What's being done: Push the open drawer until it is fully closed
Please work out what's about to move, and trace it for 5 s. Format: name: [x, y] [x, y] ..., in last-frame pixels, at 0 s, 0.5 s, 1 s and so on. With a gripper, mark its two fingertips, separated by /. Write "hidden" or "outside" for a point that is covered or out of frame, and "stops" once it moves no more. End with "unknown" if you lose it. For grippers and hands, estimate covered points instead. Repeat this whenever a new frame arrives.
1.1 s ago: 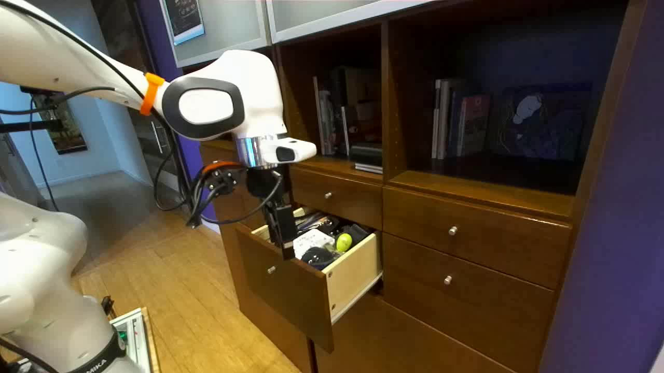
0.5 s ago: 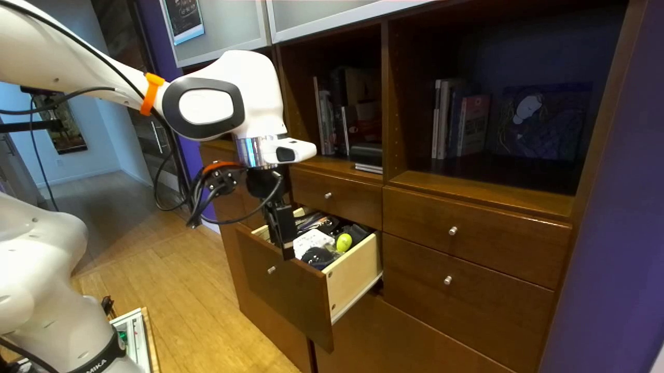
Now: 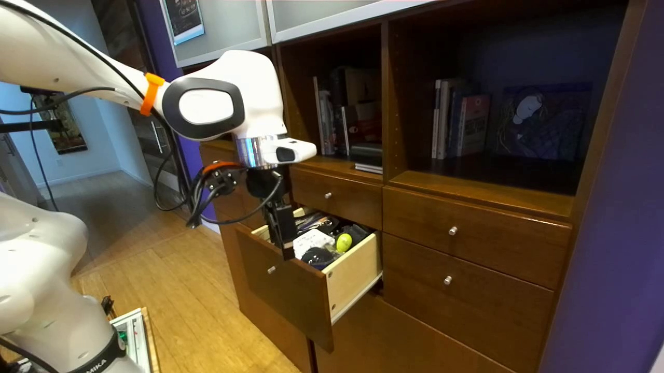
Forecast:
wooden drawer with metal knob: [309, 269] [309, 269] [309, 269] [309, 269] [309, 269] [309, 269] [309, 269] [311, 269] [317, 265] [326, 259] [332, 255]
gripper: [290, 259]/[278, 243] [288, 260]/[274, 245] [274, 276]/[250, 263] [264, 275]/[235, 264] [243, 270]/[211, 262] [239, 259]/[210, 250] [259, 256]/[235, 246] [271, 261]/[249, 249] [281, 254]/[260, 243] [298, 242]/[275, 234] [313, 235]/[289, 227]

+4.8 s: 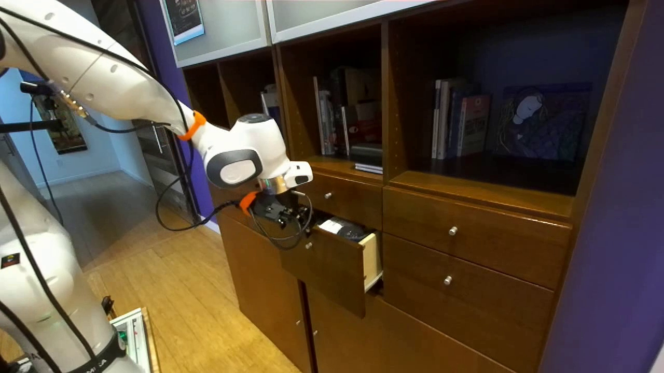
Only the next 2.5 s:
gripper: [308, 236]/[285, 228] [318, 236]/[295, 227] [325, 232]/[303, 222] [324, 252]/[301, 241] [295, 260]/[273, 247] [246, 229]/[220, 218]

